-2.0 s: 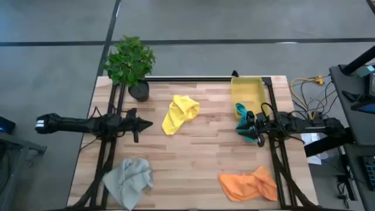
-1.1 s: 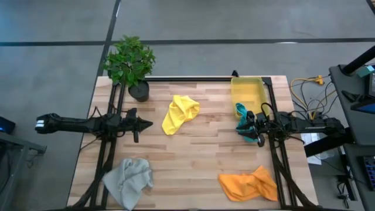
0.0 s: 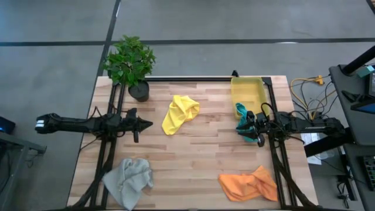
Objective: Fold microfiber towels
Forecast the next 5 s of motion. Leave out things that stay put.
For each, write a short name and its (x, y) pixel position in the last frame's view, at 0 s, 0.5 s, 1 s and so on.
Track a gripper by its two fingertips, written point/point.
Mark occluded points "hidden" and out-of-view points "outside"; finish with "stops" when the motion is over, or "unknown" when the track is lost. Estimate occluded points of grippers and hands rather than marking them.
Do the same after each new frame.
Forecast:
robot's left gripper: (153, 125)/(153, 125) (153, 125)/(153, 125) (153, 125)/(153, 125) (153, 124)/(153, 124) (140, 100)/(140, 100) (125, 87)/(125, 87) (125, 79)/(125, 79) (140, 86)/(140, 86) (152, 93)/(152, 93) (166, 103)/(166, 103) (163, 101)/(163, 101)
robot's right gripper: (237, 133)/(236, 129) (237, 133)/(236, 129) (237, 133)/(236, 129) (247, 103)/(244, 104) (255, 94)/(252, 95) (272, 87)/(268, 86) (272, 64)/(271, 60) (223, 88)/(224, 83) (231, 98)/(234, 96) (239, 92)/(242, 88) (243, 100)/(244, 96)

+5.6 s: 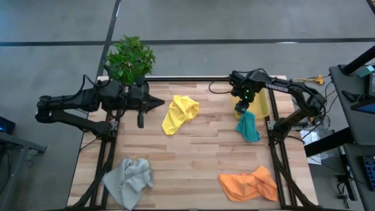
teal microfiber towel: (247, 124) (247, 124) (247, 124) (247, 124) (248, 120) (244, 99) (236, 84) (198, 102) (189, 101) (198, 84) (200, 80)
robot's left gripper: (165, 101)/(165, 101) (167, 101)/(167, 101) (168, 101)/(168, 101) (169, 102)/(169, 102) (170, 102)/(170, 102) (171, 103)/(171, 103) (171, 103)/(171, 103) (171, 100)/(171, 100) (175, 95)/(175, 97) (181, 80)/(185, 87) (200, 92)/(202, 99)
robot's right gripper: (243, 107)/(245, 104) (238, 106)/(242, 100) (239, 108)/(241, 104) (241, 105)/(241, 105) (248, 92)/(248, 92) (252, 61)/(252, 61) (231, 69)/(231, 69) (200, 83)/(200, 83) (195, 75)/(195, 75) (203, 58)/(203, 58) (202, 56)/(202, 56)

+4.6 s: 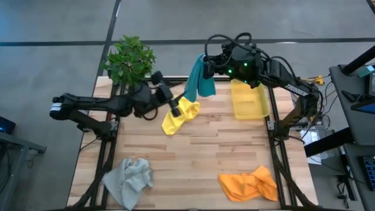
teal microfiber towel: (199, 80) (200, 80) (202, 80) (202, 79) (202, 79) (202, 78) (202, 79) (203, 83) (197, 87) (191, 91) (191, 126)
robot's left gripper: (185, 82)/(188, 89) (202, 94)/(204, 101) (198, 88)/(201, 94) (200, 89)/(203, 94) (200, 87)/(203, 93) (200, 87)/(201, 88) (198, 88)/(198, 88) (181, 88)/(181, 88) (160, 76)/(160, 76) (166, 89)/(166, 89) (167, 117)/(167, 117)
robot's right gripper: (203, 57)/(203, 57) (202, 57)/(202, 57) (203, 57)/(203, 57) (202, 57)/(202, 57) (204, 56)/(204, 56) (204, 56)/(204, 56) (205, 56)/(205, 56) (215, 54)/(215, 54) (219, 55)/(219, 55) (214, 79)/(214, 79) (214, 120)/(214, 120)

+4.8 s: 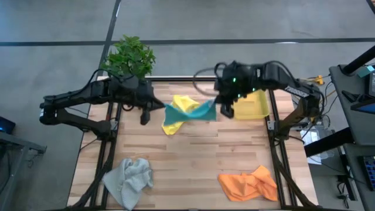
teal microfiber towel: (190, 114) (194, 145) (190, 171) (187, 184) (185, 190) (187, 185) (187, 174) (189, 170) (190, 164) stops
robot's left gripper: (166, 107)/(166, 107) (168, 137)/(168, 137) (162, 175)/(162, 175) (159, 174)/(159, 174) (154, 189)/(154, 189) (156, 168)/(156, 168) (160, 152)/(160, 152) (166, 145)/(166, 145) (168, 139)/(168, 139) (166, 138)/(166, 138) (166, 135)/(166, 135)
robot's right gripper: (213, 105)/(213, 105) (219, 136)/(219, 136) (217, 166)/(217, 166) (213, 177)/(213, 177) (220, 187)/(220, 187) (220, 174)/(220, 174) (218, 158)/(218, 158) (216, 146)/(216, 146) (215, 139)/(215, 139) (215, 139)/(215, 139) (214, 136)/(214, 135)

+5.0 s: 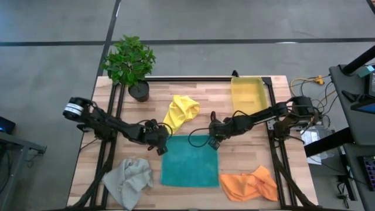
teal microfiber towel: (190, 161) (190, 160) (190, 160) (190, 160) (190, 160) (190, 160) (190, 160) (191, 159) (191, 159) (193, 156) (194, 153)
yellow microfiber towel: (180, 113) (180, 113) (180, 111) (180, 106) stops
robot's left gripper: (166, 135)/(166, 135) (166, 126)/(167, 129) (175, 123)/(175, 123) (174, 111)/(174, 111) (173, 125)/(173, 125) (168, 158)/(168, 158) (170, 161)/(170, 161) (176, 147)/(176, 147) (177, 137)/(177, 137) (177, 137)/(177, 137) (177, 133)/(177, 133)
robot's right gripper: (214, 136)/(214, 135) (212, 130)/(214, 126) (213, 131)/(215, 128) (214, 130)/(215, 129) (225, 169)/(225, 168) (232, 188)/(233, 186) (218, 169)/(219, 168) (209, 144)/(210, 143) (213, 138)/(214, 136) (214, 133)/(215, 132) (216, 130)/(217, 129)

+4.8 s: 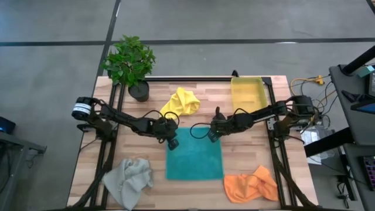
robot's left gripper: (177, 134)/(177, 134) (177, 130)/(177, 130) (173, 149)/(173, 149) (167, 164)/(167, 164) (167, 169)/(167, 169) (165, 172)/(165, 172) (164, 174)/(164, 176) (165, 172)/(163, 178) (164, 174)/(162, 180) (164, 176)/(163, 179) (162, 175)/(162, 175)
robot's right gripper: (216, 130)/(217, 129) (214, 126)/(215, 125) (219, 154)/(219, 151) (224, 179)/(223, 174) (217, 184)/(216, 177) (222, 179)/(222, 174) (221, 176)/(221, 176) (215, 182)/(215, 182) stops

